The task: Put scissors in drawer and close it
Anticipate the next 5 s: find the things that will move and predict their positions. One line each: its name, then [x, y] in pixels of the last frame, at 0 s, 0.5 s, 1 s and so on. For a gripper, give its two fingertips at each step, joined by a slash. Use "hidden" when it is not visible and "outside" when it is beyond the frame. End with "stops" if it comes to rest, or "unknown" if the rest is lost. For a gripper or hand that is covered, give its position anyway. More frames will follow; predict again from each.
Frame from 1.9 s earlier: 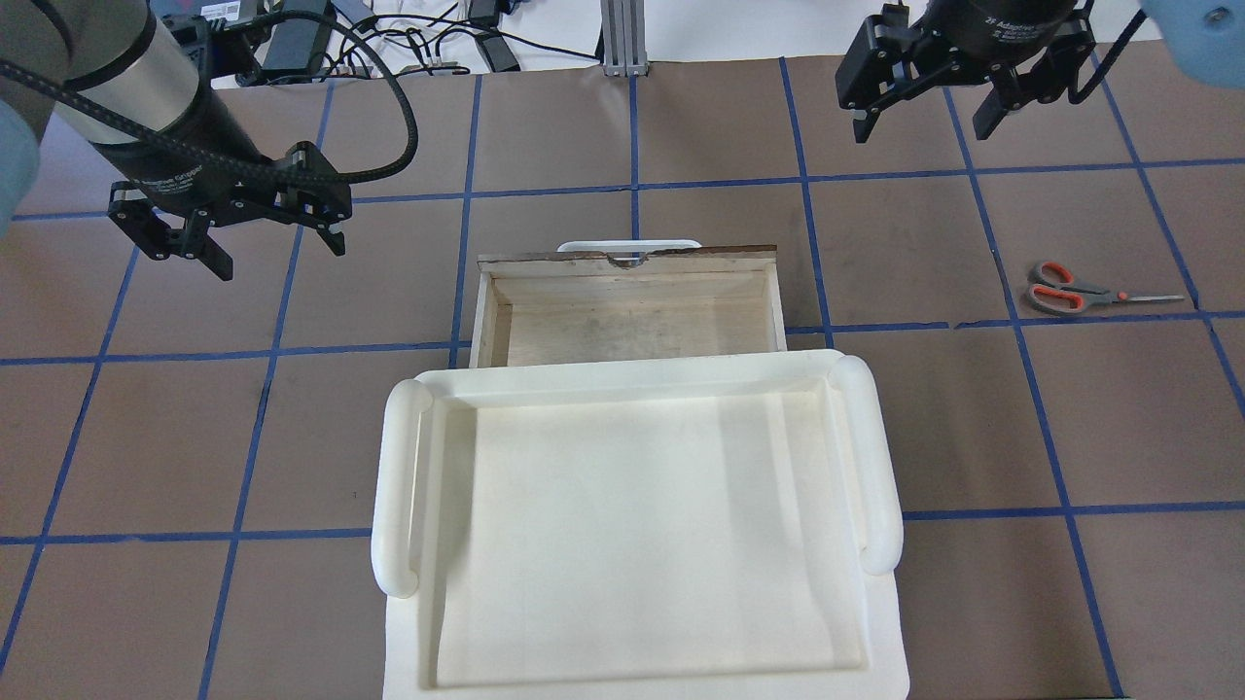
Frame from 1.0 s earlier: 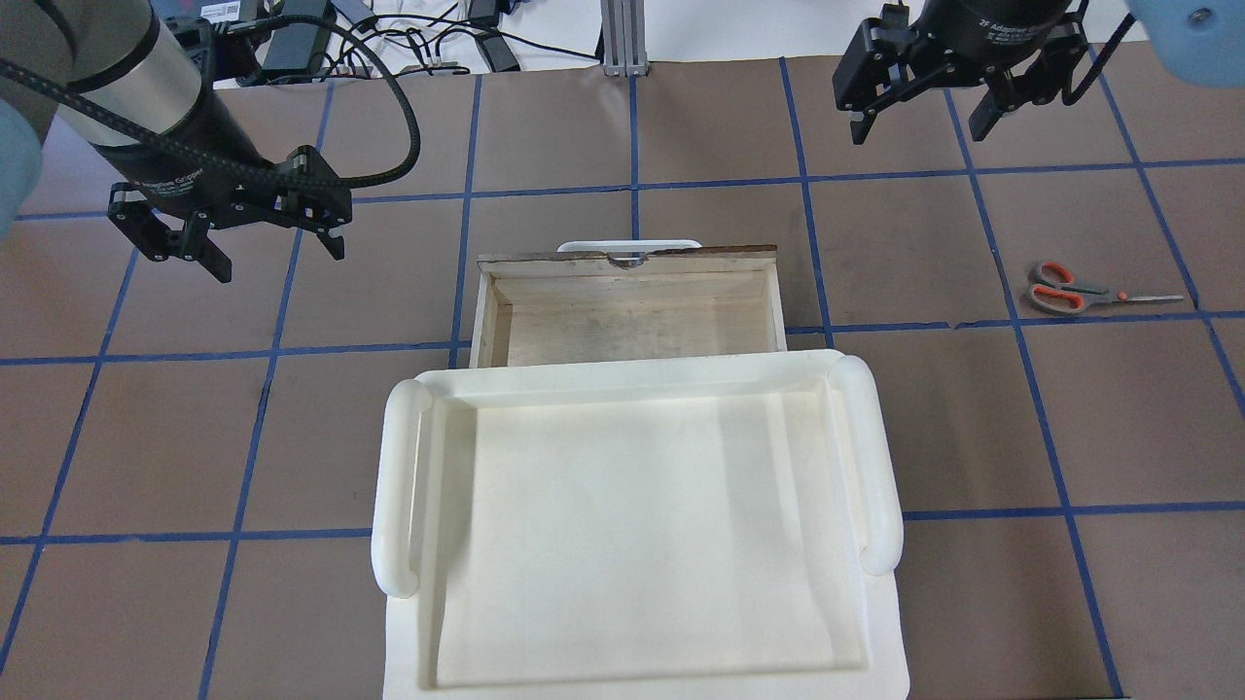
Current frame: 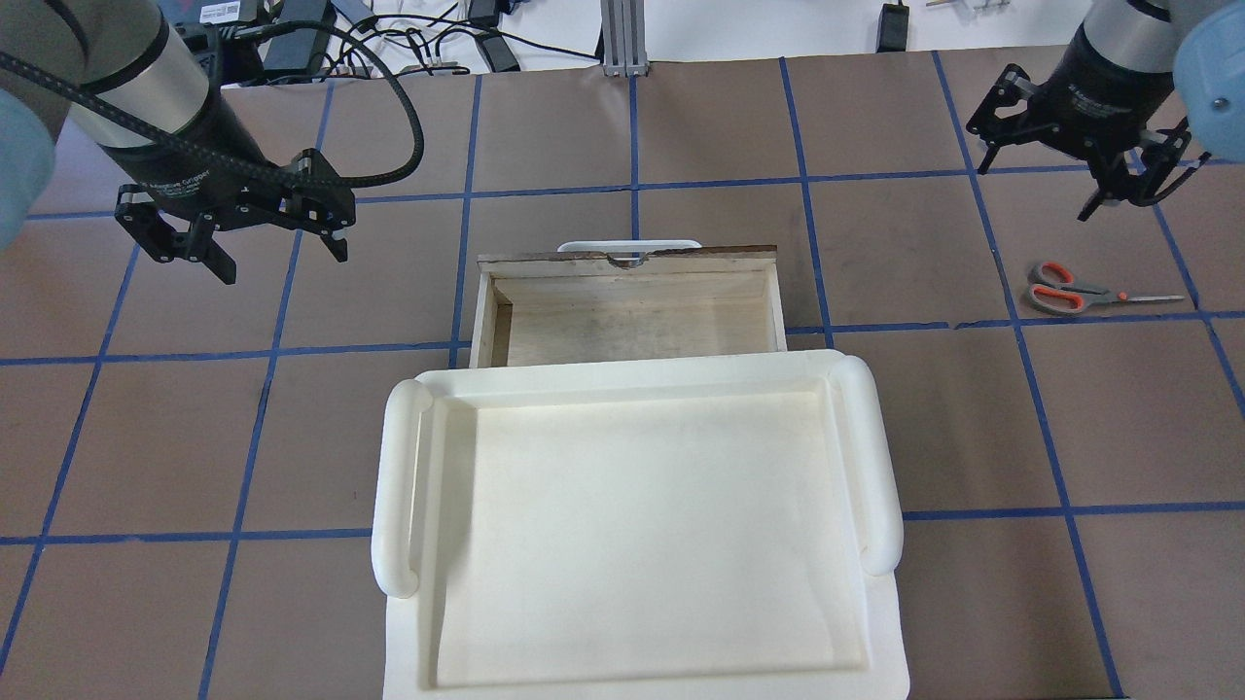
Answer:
robot's right gripper: [987, 171]/[1078, 212] [1071, 225]/[1134, 287] [1117, 240]/[1156, 301] [1099, 242]/[1125, 301] [1088, 247]/[1108, 305] [1097, 260]/[1120, 317] [1091, 271]/[1112, 325] [1091, 280]/[1106, 321] [1096, 283]/[1110, 317] [1099, 287]/[1109, 311] [1099, 290]/[1106, 308]

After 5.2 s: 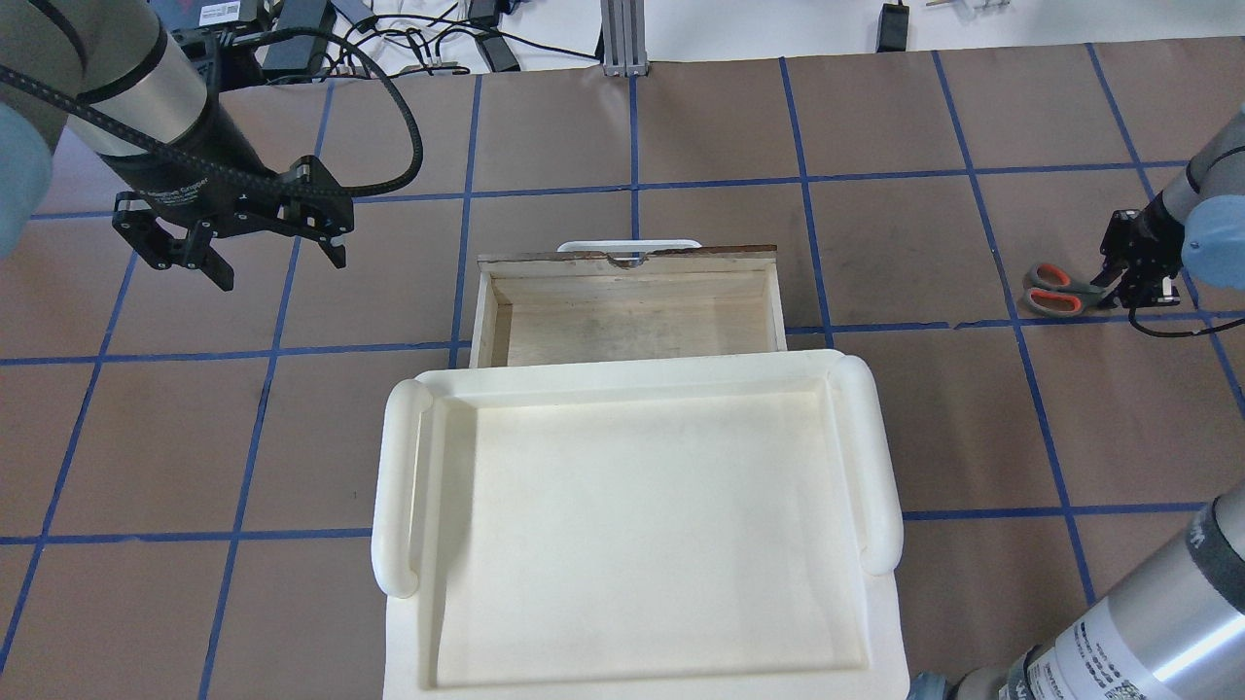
orange and grey scissors: [1091, 294] [1082, 279] [1067, 259] [1016, 237] [922, 215] [782, 218] [682, 250] [639, 278] [624, 303] [618, 326] [614, 342]
robot's left gripper: [228, 283]/[333, 262] [226, 283]/[332, 262] [216, 286]/[323, 266] [215, 290]/[322, 270] [214, 290]/[322, 270] [209, 290]/[317, 272] stops
robot's right gripper: [1097, 288]/[1104, 305] [1092, 275]/[1098, 293] [1078, 254]/[1084, 272] [1029, 235]/[1035, 255] [934, 209]/[939, 229] [784, 214]/[787, 236] [682, 255]/[680, 278] [655, 276]/[652, 298] [638, 303]/[634, 325] [637, 332]/[633, 354] [636, 345]/[633, 366]

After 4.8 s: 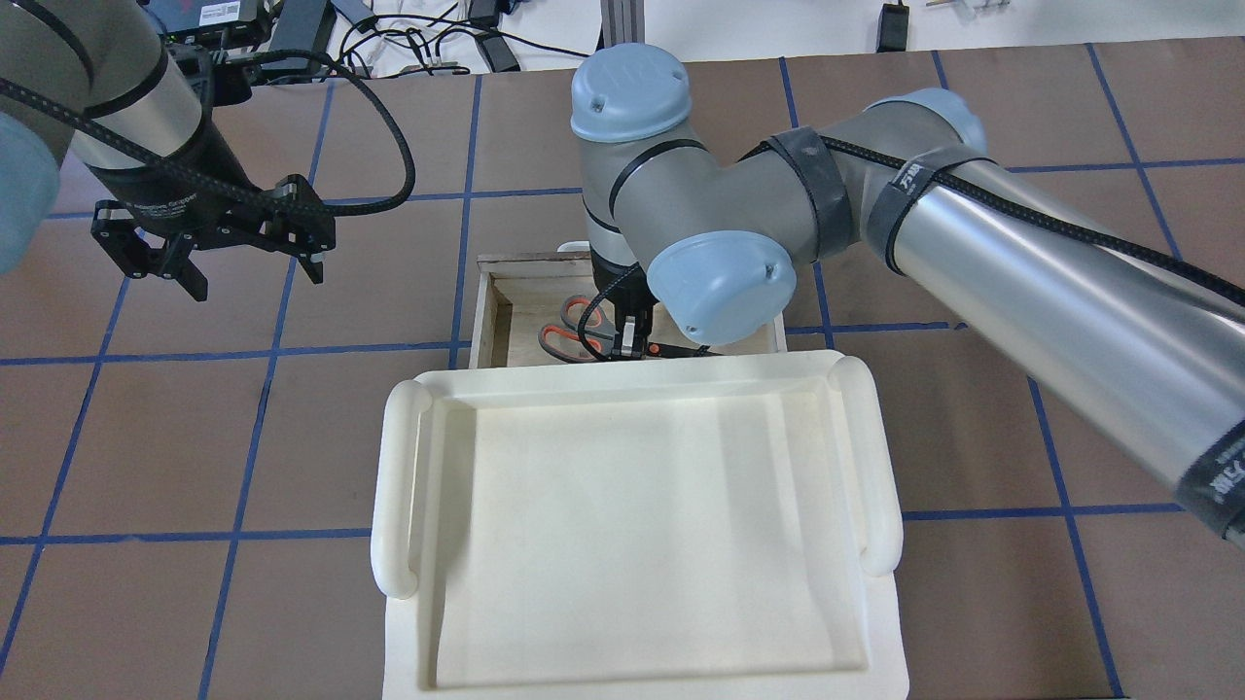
robot's left gripper: [201, 294]/[310, 277] [201, 292]/[308, 276] [195, 291]/[304, 273] [213, 293]/[319, 274] [252, 290]/[352, 265] [260, 277]/[358, 261] [293, 215]/[386, 203] [374, 180]/[463, 177] [479, 186]/[561, 184] [542, 208]/[617, 205] [552, 228]/[624, 226]
robot's right gripper: [638, 341]/[634, 363] [631, 351]/[627, 373] [629, 353]/[625, 379] [615, 315]/[607, 360] [623, 229]/[617, 275] [756, 180]/[768, 229] [873, 116]/[940, 187] [872, 117]/[968, 165] [923, 128]/[1039, 131] [903, 113]/[1019, 113] [885, 88]/[996, 88]

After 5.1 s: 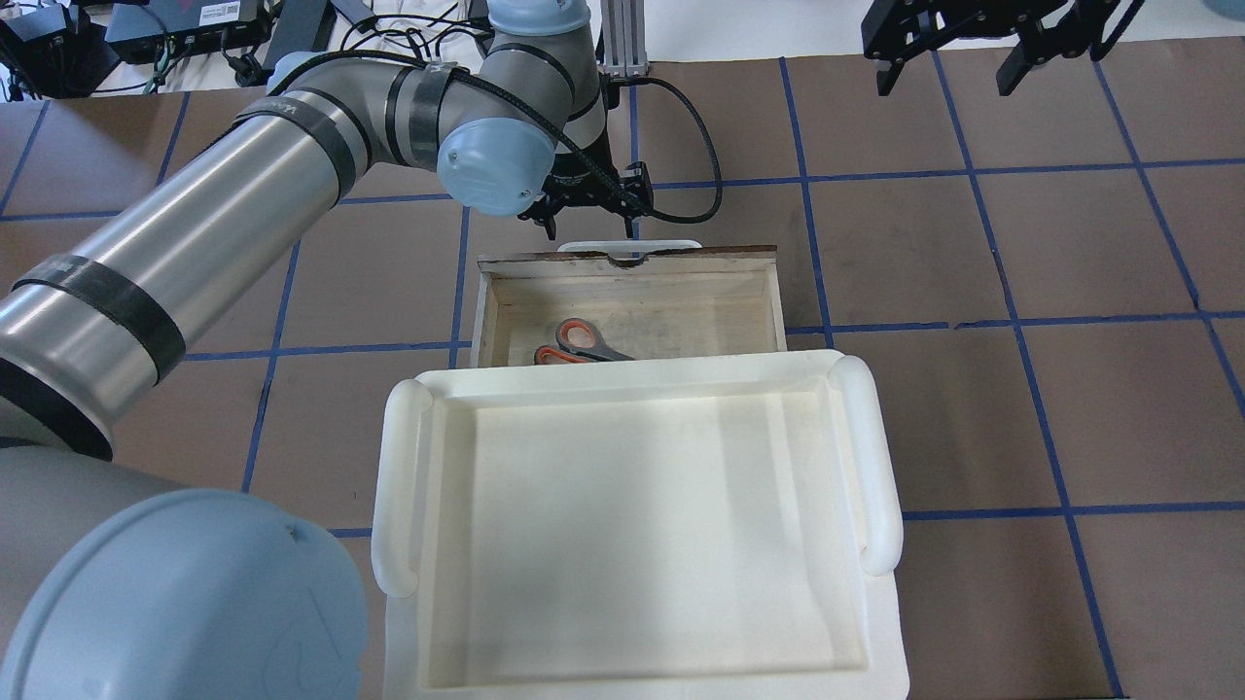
wooden drawer with white handle: [628, 317] [628, 319] [628, 326] [627, 337] [624, 350] [621, 368] [622, 388] [623, 400] [624, 406] [624, 417] [624, 424]
robot's left gripper: [551, 232]/[623, 229] [549, 244]/[622, 240] [546, 254]/[620, 249] [545, 260]/[620, 254] [539, 276]/[616, 271] [539, 302]/[616, 295] [536, 336]/[614, 328] [538, 357]/[615, 347] [536, 374]/[614, 362] [533, 377]/[612, 365] [536, 389]/[615, 377]

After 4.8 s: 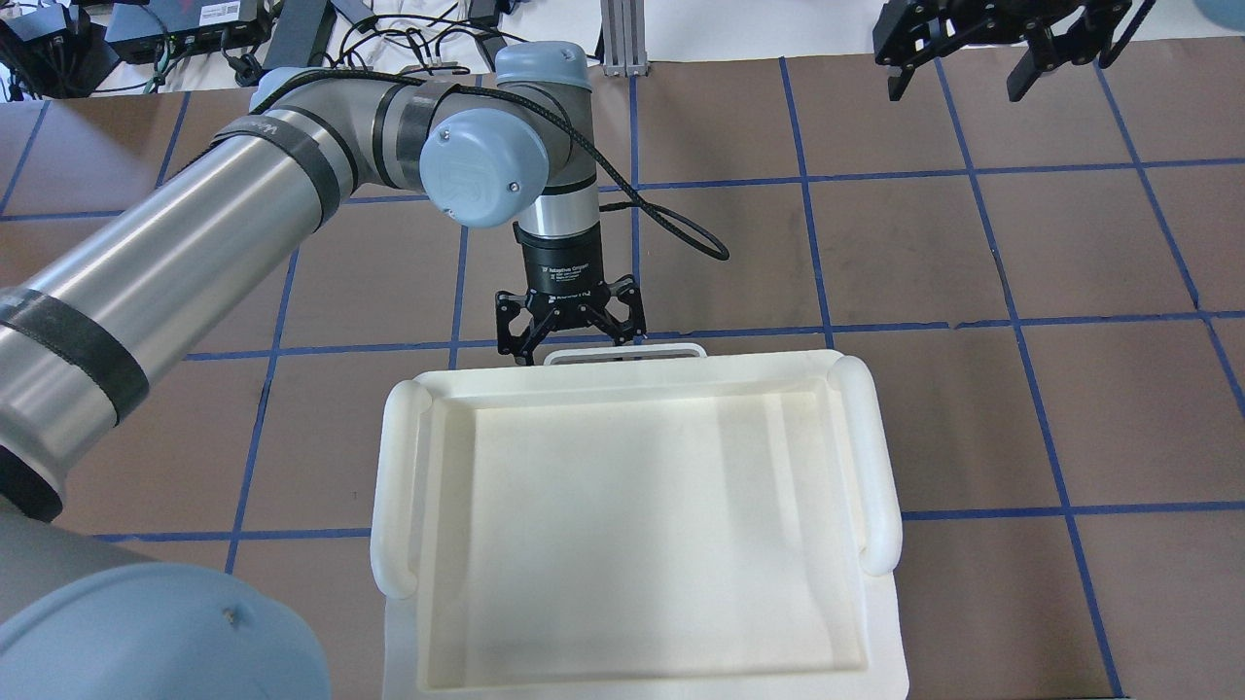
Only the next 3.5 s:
robot's left gripper: [533, 384]/[613, 372] [538, 396]/[618, 384] [536, 405]/[617, 393] [534, 410]/[616, 399] [529, 395]/[611, 382] [493, 294]/[571, 271] [375, 170]/[460, 152] [220, 120]/[324, 117]

